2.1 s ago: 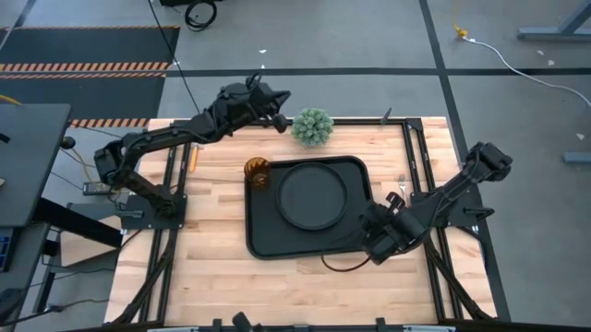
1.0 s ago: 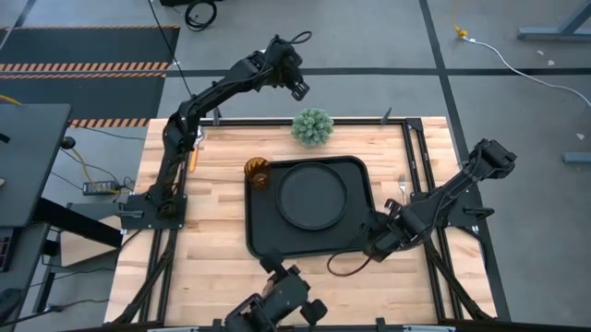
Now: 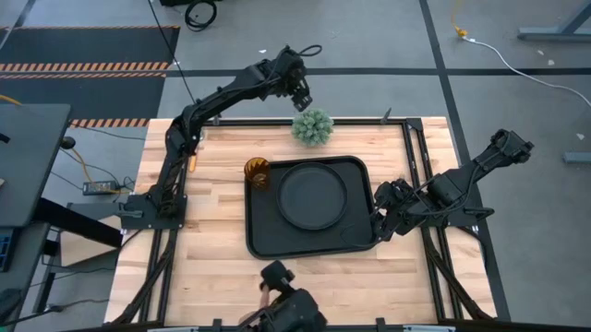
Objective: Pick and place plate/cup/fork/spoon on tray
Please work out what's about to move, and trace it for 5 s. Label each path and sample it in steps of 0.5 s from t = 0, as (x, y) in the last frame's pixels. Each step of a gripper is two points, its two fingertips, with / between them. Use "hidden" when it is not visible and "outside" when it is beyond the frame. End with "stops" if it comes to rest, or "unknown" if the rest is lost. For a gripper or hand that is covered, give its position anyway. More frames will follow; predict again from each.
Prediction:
robot's left gripper: (294, 79)/(304, 90) (250, 89)/(260, 96) (221, 93)/(232, 99) (206, 107)/(217, 114) (196, 132)/(208, 136) (200, 135)/(208, 137) (199, 138)/(207, 139) (199, 138)/(207, 139) (198, 132)/(206, 133) (200, 143)/(208, 144) (203, 146)/(210, 146)
robot's right gripper: (368, 218)/(375, 206) (365, 213)/(372, 200) (360, 225)/(366, 212) (361, 229)/(364, 214) (365, 240)/(368, 225) (370, 248)/(372, 234) (374, 253)/(375, 238) (376, 256)/(377, 241) (367, 234)/(370, 220) (378, 227)/(381, 213) (385, 229)/(387, 216)

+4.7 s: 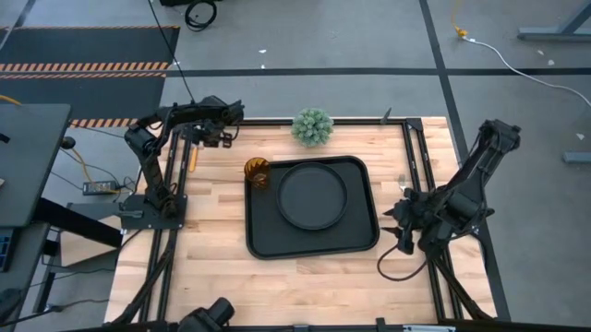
robot's left gripper: (197, 145)/(204, 146) (204, 145)/(212, 146) (206, 145)/(213, 145) (203, 143)/(210, 143) (203, 142)/(210, 142) (209, 146)/(216, 147) (207, 132)/(214, 134) (187, 161)/(194, 162) (188, 164)/(196, 165) (195, 156)/(202, 157) (187, 172)/(194, 172)
robot's right gripper: (382, 228)/(384, 214) (388, 230)/(389, 216) (392, 224)/(392, 211) (391, 227)/(391, 213) (390, 230)/(390, 216) (393, 238)/(391, 224) (392, 240)/(390, 226) (391, 244)/(388, 231) (391, 245)/(387, 231) (392, 244)/(388, 230) (389, 240)/(386, 226)

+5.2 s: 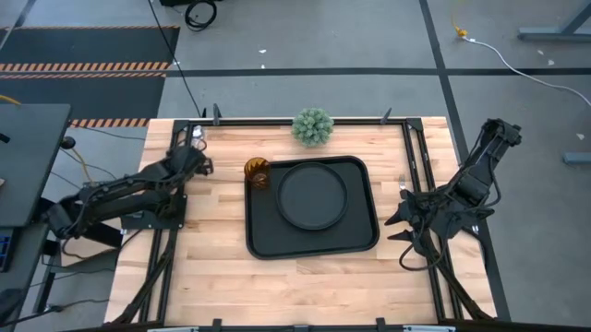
spoon with orange handle: (195, 149) (195, 149) (195, 149) (195, 149) (195, 149) (195, 149) (196, 150) (202, 154) (208, 156) stops
robot's left gripper: (190, 163)/(198, 162) (184, 157)/(195, 155) (191, 153)/(202, 153) (191, 159)/(202, 159) (198, 168)/(209, 169) (197, 165)/(207, 165) (201, 163)/(202, 163) (212, 167)/(212, 167) (219, 177)/(220, 177) (206, 154)/(212, 154) (198, 153)/(212, 150)
robot's right gripper: (388, 239)/(385, 225) (386, 236)/(383, 223) (385, 235)/(382, 222) (385, 236)/(383, 223) (385, 236)/(383, 223) (384, 235)/(382, 222) (389, 236)/(386, 223) (395, 226)/(392, 214) stops

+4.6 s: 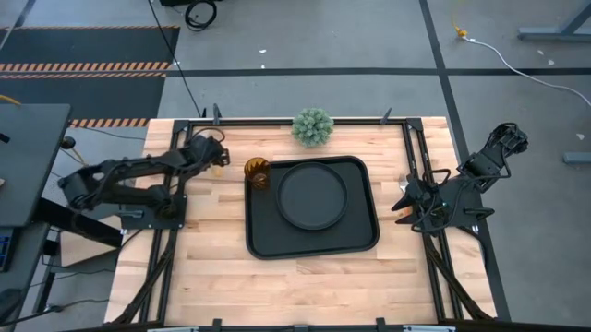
spoon with orange handle: (209, 156) (210, 156) (211, 156) (213, 156) (218, 167) (225, 179) (230, 188) (234, 197) (237, 205) (237, 213) (237, 219)
robot's left gripper: (206, 154)/(216, 153) (199, 153)/(213, 149) (208, 150)/(218, 145) (210, 157)/(216, 155) (217, 169)/(221, 169) (229, 188)/(233, 189) (233, 195)/(236, 196) (236, 198)/(240, 199) (240, 200)/(244, 201) (241, 203)/(245, 204) (249, 220)/(253, 222)
robot's right gripper: (395, 224)/(392, 211) (396, 224)/(392, 212) (389, 211)/(388, 199) (390, 209)/(391, 198) (376, 215)/(379, 206) (352, 241)/(354, 233) (349, 253)/(351, 243) (358, 248)/(360, 238) (363, 247)/(365, 236) (371, 257)/(372, 246) (377, 263)/(377, 252)

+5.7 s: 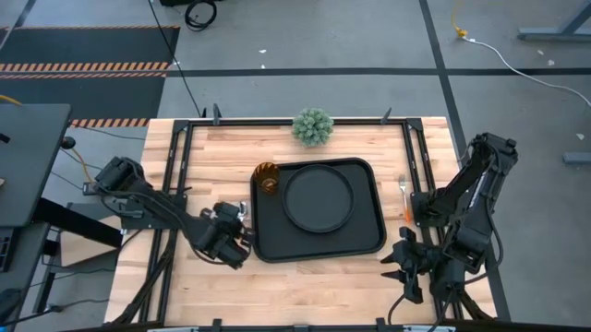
robot's left gripper: (238, 219)/(241, 220) (237, 218)/(249, 223) (244, 219)/(257, 224) (242, 215)/(254, 219) (246, 218)/(247, 218) (222, 202)/(222, 202) (221, 199)/(222, 199) (227, 206)/(227, 206) (231, 199)/(232, 199) (237, 200)/(237, 200) (237, 201)/(237, 201)
robot's right gripper: (382, 275)/(382, 263) (384, 269)/(385, 257) (384, 269)/(385, 257) (384, 269)/(385, 257) (384, 269)/(385, 257) (388, 258)/(390, 247) (393, 260)/(395, 249) (400, 270)/(402, 259) (420, 306)/(420, 296) outside/(425, 325) outside

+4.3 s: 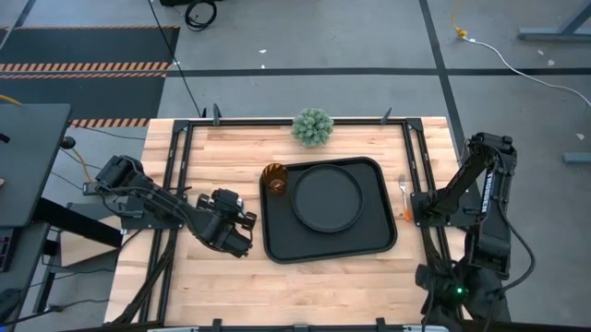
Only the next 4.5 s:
spoon with orange handle: (231, 224) (231, 224) (231, 224) (231, 224) (231, 224) (231, 224) (231, 224) (233, 224) (245, 230) (269, 234)
robot's left gripper: (236, 199)/(236, 200) (237, 202)/(237, 202) (254, 216)/(254, 216) (271, 254)/(271, 254) (231, 222)/(235, 224) (226, 219)/(242, 225) (228, 219)/(240, 222) (235, 221)/(237, 222) (235, 224)/(237, 225) (277, 233)/(279, 234)
robot's right gripper: (424, 324)/(423, 314) outside outside outside (377, 314)/(372, 302) (381, 314)/(375, 303) (388, 320)/(381, 308) (391, 324)/(384, 312) (396, 328)/(389, 316) outside/(394, 321)

